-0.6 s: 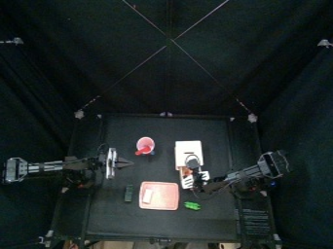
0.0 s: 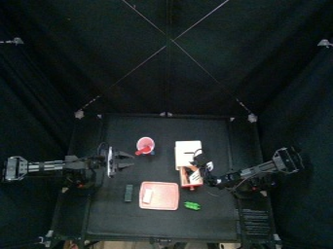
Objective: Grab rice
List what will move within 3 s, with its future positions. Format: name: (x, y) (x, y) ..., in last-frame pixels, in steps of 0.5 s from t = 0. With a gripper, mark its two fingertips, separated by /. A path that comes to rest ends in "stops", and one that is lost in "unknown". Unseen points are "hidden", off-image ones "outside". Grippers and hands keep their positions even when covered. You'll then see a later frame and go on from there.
left gripper: (134, 157)/(134, 164) (138, 165)/(135, 172) (150, 183)/(143, 187) (154, 192)/(145, 194) (153, 197)/(143, 195) stops
right gripper: (184, 167)/(190, 162) (186, 168)/(189, 162) (190, 172)/(194, 165) (191, 174)/(196, 167) (194, 174)/(197, 167) stops

